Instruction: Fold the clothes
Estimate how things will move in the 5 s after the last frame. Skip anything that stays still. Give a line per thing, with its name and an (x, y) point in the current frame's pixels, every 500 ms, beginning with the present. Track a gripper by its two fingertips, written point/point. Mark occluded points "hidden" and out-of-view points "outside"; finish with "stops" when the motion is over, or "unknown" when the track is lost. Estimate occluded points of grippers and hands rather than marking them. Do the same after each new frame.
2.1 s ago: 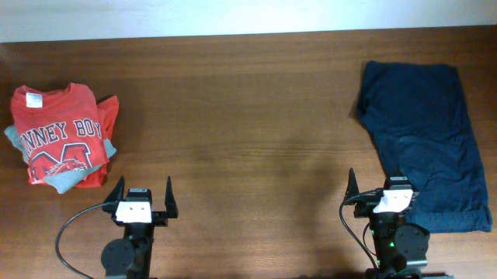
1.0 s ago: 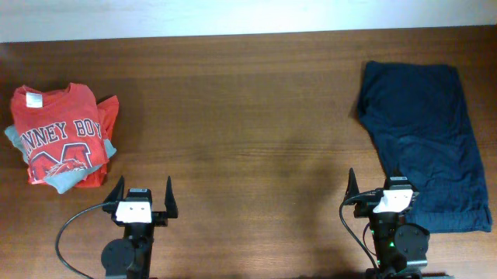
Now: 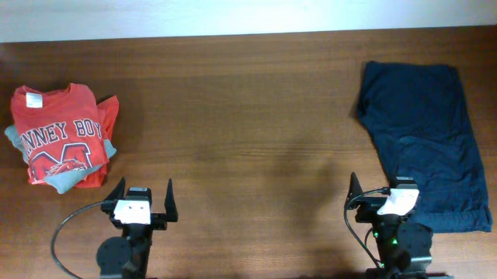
navy blue shorts: (426, 143) (426, 143) (426, 143) (425, 144) (399, 142) (346, 145) (344, 145) (331, 143) (317, 142) (295, 137) (294, 136)
robot's left gripper: (125, 180)/(169, 182) (131, 158)/(174, 164) (154, 161)/(191, 169) (155, 159)/(191, 167) (153, 152)/(190, 161) (157, 150)/(193, 159) (220, 165)/(249, 175) (269, 187)/(296, 194) (285, 197)/(285, 197) (182, 135)/(211, 125) (209, 185)/(239, 173)
robot's right gripper: (355, 174)/(395, 175) (370, 168)/(414, 173) (381, 178)/(419, 193) (400, 199)/(419, 209) (356, 191)/(358, 192) (293, 151)/(305, 148) (373, 125)/(415, 133) (381, 126)/(423, 137) (381, 126)/(423, 137) (381, 126)/(423, 137) (375, 130)/(414, 141)

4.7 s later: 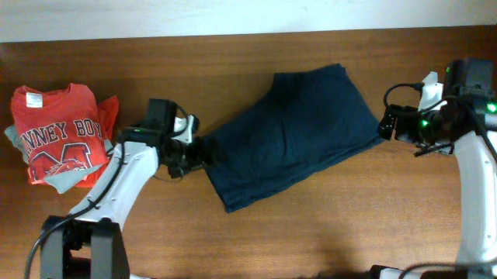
navy blue shorts: (294, 136) (294, 136) (282, 135) (271, 133) (260, 132) (260, 132) (262, 134) (266, 138) (269, 142) (273, 144) (276, 146)
robot's left gripper: (196, 165)/(225, 155) (211, 196)/(241, 181) (217, 200)/(242, 183) (227, 186)/(227, 186) (165, 156)/(179, 143) (174, 164)/(192, 154) (175, 166)/(193, 156) stops
robot's right gripper: (379, 128)/(419, 138) (375, 130)/(414, 141) (375, 131)/(414, 142) (375, 131)/(414, 142) (374, 132)/(413, 143) (347, 148)/(378, 159) (328, 159)/(346, 169) (325, 152)/(330, 155) (343, 184)/(344, 184) (348, 165)/(369, 177) (356, 148)/(383, 161)

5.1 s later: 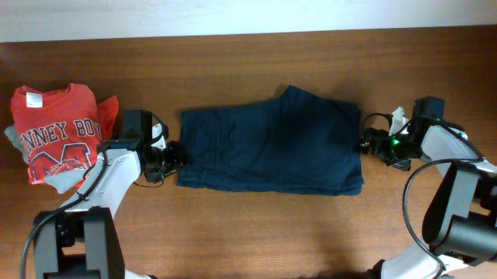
navy blue shorts: (276, 146) (276, 146) (276, 146) (280, 150) (291, 147) (264, 155) (243, 160) (225, 157) (228, 153) stops
robot's left gripper: (173, 169)/(192, 159) (173, 169)/(191, 159) (173, 169)/(192, 159) (177, 167)/(187, 162) (175, 169)/(182, 166) (174, 170)/(182, 166) (173, 172)/(181, 168) (151, 178)/(161, 174) (154, 181)/(165, 176) (207, 132)/(226, 132) (222, 131)/(243, 134)
robot's right gripper: (354, 148)/(382, 160) (340, 140)/(357, 145) (333, 143)/(347, 147) (342, 154)/(342, 155) (371, 131)/(371, 131) (259, 141)/(259, 141) (248, 148)/(248, 148) (213, 149)/(221, 142) (208, 160)/(230, 141) (283, 129)/(315, 121) (286, 131)/(318, 122)

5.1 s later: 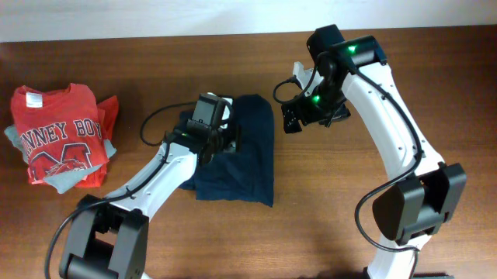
navy blue shorts: (230, 152) (228, 151) (213, 148) (200, 144) (200, 144) (200, 144) (199, 146) (198, 151) stops
robot's left gripper: (220, 130)/(241, 133) (221, 129)/(221, 129) (164, 109)/(169, 108) (152, 146)/(168, 144) (141, 156)/(158, 149) (144, 160)/(162, 151) (144, 161)/(163, 153) (144, 161)/(163, 153) (161, 166)/(180, 157) (162, 147)/(181, 139) (159, 137)/(177, 130)
robot's right gripper: (286, 131)/(318, 122) (286, 131)/(319, 122) (288, 130)/(321, 121) (282, 134)/(314, 123) (238, 140)/(261, 122) (230, 157)/(246, 143) (228, 168)/(229, 167) (218, 223)/(224, 205) (241, 189)/(257, 172) (273, 155)/(290, 143) (276, 153)/(292, 143)

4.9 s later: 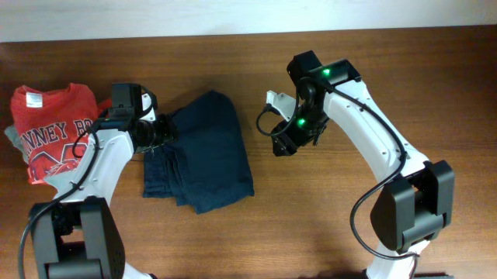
navy blue shorts: (200, 153) (199, 153) (188, 141) (172, 133) (172, 133) (171, 133) (170, 133) (168, 137) (205, 143) (241, 147) (244, 147)
robot's left gripper: (159, 137)/(177, 130) (169, 128)/(169, 128) (147, 79)/(147, 79) (136, 121)/(136, 121) (122, 130)/(125, 129) (122, 136)/(127, 135) (123, 139)/(131, 137) (121, 147)/(139, 142) (154, 155)/(171, 147) (188, 149)/(205, 144) (204, 161)/(222, 154)
robot's right gripper: (276, 154)/(292, 143) (277, 154)/(291, 144) (278, 154)/(292, 144) (280, 156)/(294, 146) (278, 153)/(293, 143) (244, 134)/(262, 121) (219, 139)/(238, 128) (217, 145)/(218, 145) (282, 152)/(282, 152) (295, 147)/(303, 147) (303, 140)/(316, 137)

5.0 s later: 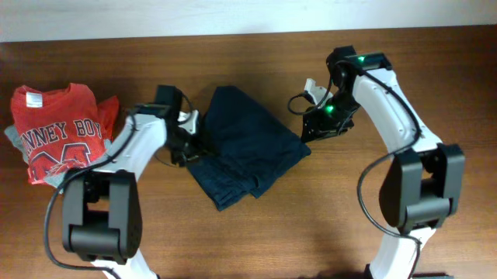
navy blue shorts: (244, 147) (244, 147) (235, 155) (225, 163) (220, 169) (222, 173) (223, 177) (224, 172) (225, 166) (227, 165) (229, 163)
robot's left gripper: (204, 161)/(222, 154) (224, 165)/(242, 158) (238, 149)/(238, 149) (222, 137)/(222, 137) (206, 176)/(211, 174) (185, 217)/(203, 212) (189, 220)/(201, 216) (173, 176)/(182, 172) (182, 166)/(195, 159) (190, 183)/(205, 172) (205, 166)/(212, 161)
robot's right gripper: (303, 140)/(316, 137) (306, 139)/(319, 136) (308, 139)/(321, 136) (310, 139)/(323, 135) (310, 139)/(323, 135) (303, 142)/(317, 137) (273, 140)/(284, 134) (275, 177)/(285, 172) stops

